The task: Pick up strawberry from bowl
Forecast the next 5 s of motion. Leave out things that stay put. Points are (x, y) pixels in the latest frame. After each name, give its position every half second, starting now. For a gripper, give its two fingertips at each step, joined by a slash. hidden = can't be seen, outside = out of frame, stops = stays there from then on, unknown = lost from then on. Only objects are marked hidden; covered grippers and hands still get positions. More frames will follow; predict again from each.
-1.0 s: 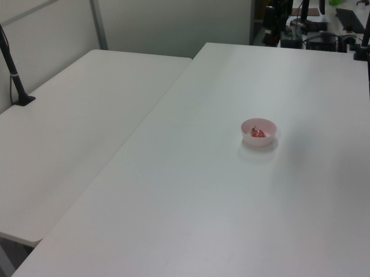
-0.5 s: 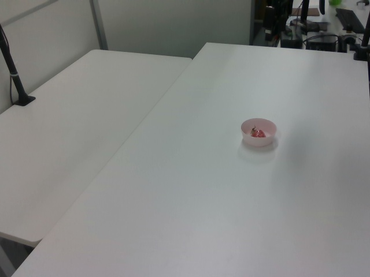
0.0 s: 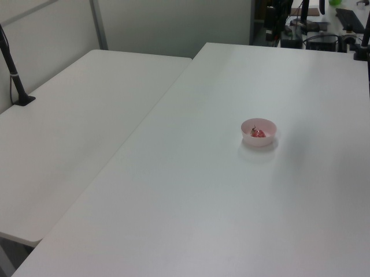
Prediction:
red strawberry: (258, 134) (258, 134) (258, 134) (258, 134) (258, 134) (256, 134) (258, 132) (285, 103) (305, 96) (303, 100) (301, 102)
gripper: (280, 32)/(269, 42) (276, 52)/(278, 63) (271, 92)/(264, 104) (270, 115)/(261, 125) (266, 124)/(256, 133) (262, 133)/(252, 142) (260, 131)/(254, 136) (286, 97)/(283, 102) (304, 97)/(303, 102) (304, 98)/(302, 104) (299, 83)/(294, 95)

